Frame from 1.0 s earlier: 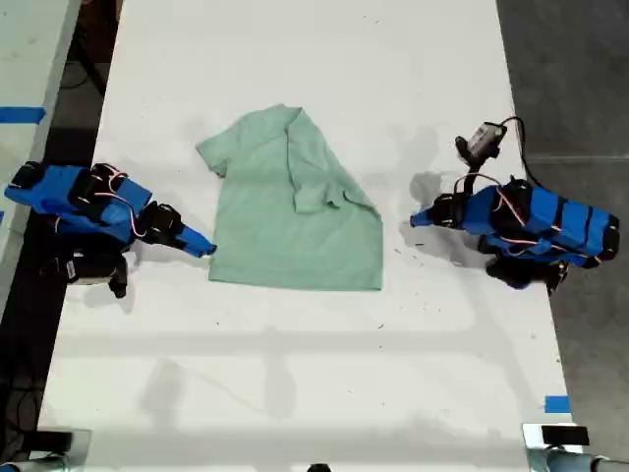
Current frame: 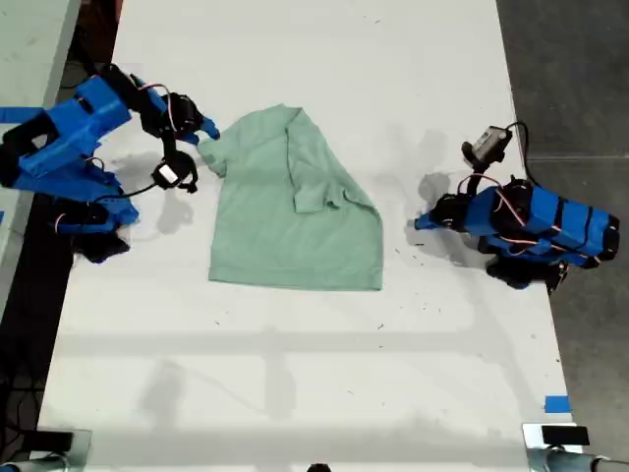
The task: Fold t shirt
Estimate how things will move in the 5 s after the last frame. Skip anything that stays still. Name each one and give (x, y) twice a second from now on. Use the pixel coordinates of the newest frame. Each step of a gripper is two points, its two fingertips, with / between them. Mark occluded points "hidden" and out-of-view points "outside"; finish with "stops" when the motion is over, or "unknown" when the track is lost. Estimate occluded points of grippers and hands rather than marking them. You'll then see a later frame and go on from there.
robot's left gripper: (205, 138)/(215, 135) (197, 135)/(209, 132) (213, 140)/(214, 140) (285, 177)/(285, 177) (265, 155)/(267, 155) (224, 192)/(224, 192) (223, 205)/(223, 205) stops

